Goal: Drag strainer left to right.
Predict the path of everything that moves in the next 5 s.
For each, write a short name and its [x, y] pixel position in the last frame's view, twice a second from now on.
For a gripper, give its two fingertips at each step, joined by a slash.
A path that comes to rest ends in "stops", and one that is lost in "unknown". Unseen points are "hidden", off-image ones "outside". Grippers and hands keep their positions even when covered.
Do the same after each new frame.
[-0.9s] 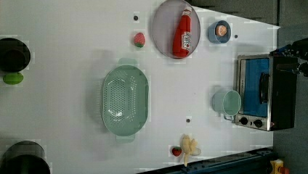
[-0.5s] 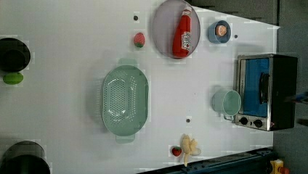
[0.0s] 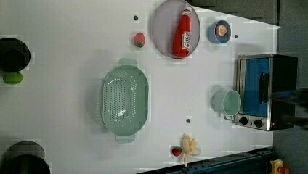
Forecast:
green oval strainer: [125, 100] [125, 100] [125, 100] [125, 100] [125, 100] [129, 100] [143, 101] [162, 100] [180, 98] [193, 96] [198, 97]
robot gripper: [269, 97]/[274, 119] [180, 106]/[193, 129] [133, 107]/[145, 131] [124, 100]/[132, 124] [128, 91]/[132, 114] [135, 88]/[137, 111] [148, 88]/[150, 110] [165, 87]/[166, 109] [182, 86]/[184, 107] [194, 85]/[196, 105] [199, 84]/[201, 103]

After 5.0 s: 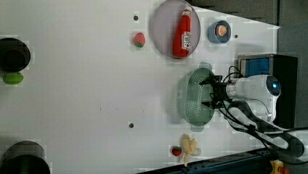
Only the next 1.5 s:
robot gripper: [199, 84]/[202, 103] [207, 82]/[211, 102] [228, 81]/[233, 103] [252, 81]/[257, 106]

